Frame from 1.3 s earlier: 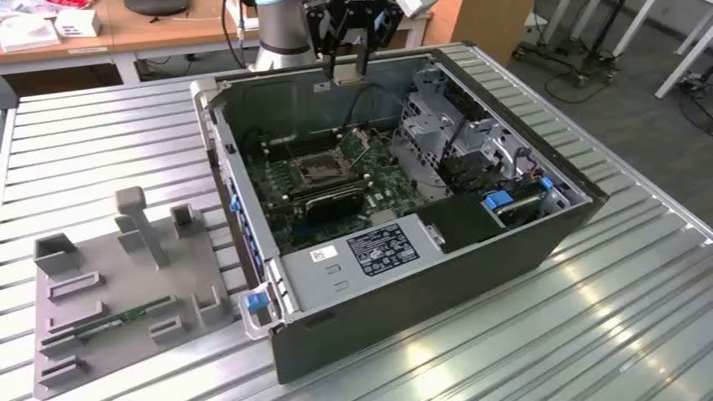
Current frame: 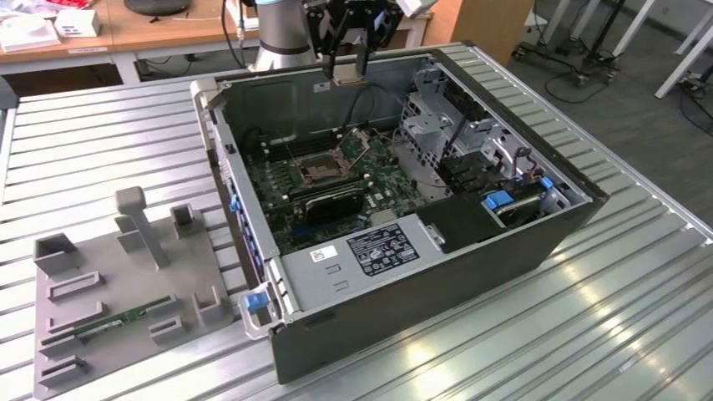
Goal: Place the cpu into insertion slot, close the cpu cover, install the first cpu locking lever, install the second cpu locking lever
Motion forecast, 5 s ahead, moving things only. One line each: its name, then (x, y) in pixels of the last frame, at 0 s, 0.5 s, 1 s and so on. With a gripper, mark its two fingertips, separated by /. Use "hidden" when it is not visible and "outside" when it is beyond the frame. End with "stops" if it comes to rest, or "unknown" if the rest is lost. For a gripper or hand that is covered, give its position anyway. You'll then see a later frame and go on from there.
silver square CPU chip: (346, 75) (344, 76) (343, 77) (341, 79) (339, 80) (339, 81) (337, 83) (335, 87) (333, 90) (331, 94) (330, 98)
gripper: (356, 80)/(329, 85) (355, 81)/(328, 85) (354, 82)/(326, 87) (351, 85)/(324, 89) (350, 88)/(323, 92) (350, 88)/(323, 93) (349, 89)/(322, 93) (347, 92)/(320, 96) (344, 95)/(318, 100) (342, 100)/(315, 104) (340, 102)/(314, 107)

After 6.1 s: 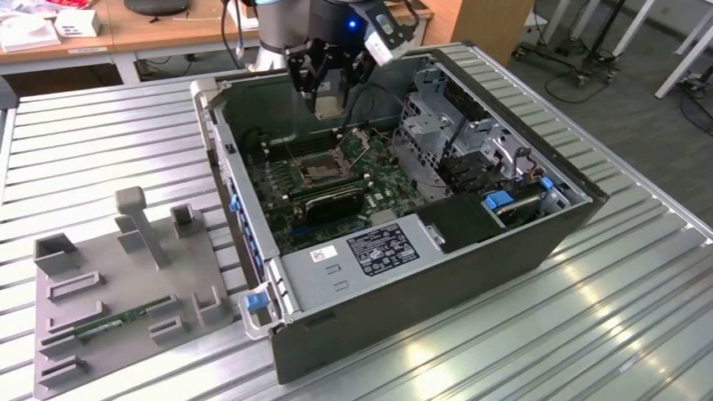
silver square CPU chip: (328, 107) (328, 109) (328, 111) (328, 114) (328, 117) (328, 120) (328, 123) (328, 126) stops
gripper: (339, 111)/(313, 116) (339, 114)/(313, 119) (339, 114)/(313, 119) (339, 116)/(313, 121) (339, 119)/(313, 125) (338, 123)/(313, 128) (338, 126)/(313, 131) stops

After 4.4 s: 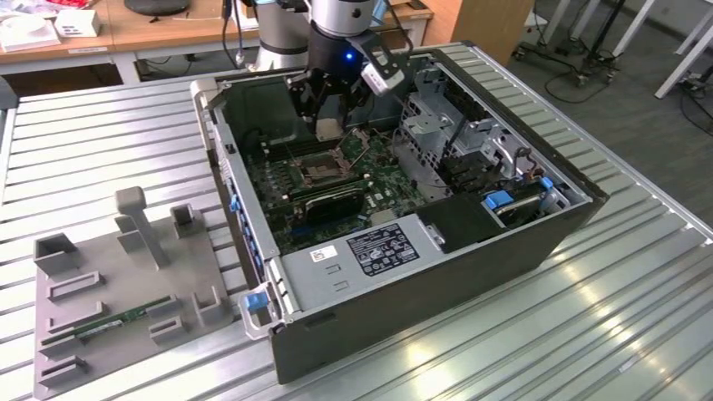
gripper: (339, 131)/(314, 136) (339, 131)/(314, 136) (340, 132)/(315, 136) (341, 134)/(316, 136) (342, 135)/(316, 136) (344, 137)/(317, 136) (344, 139)/(318, 136) (345, 140)/(319, 136) stops

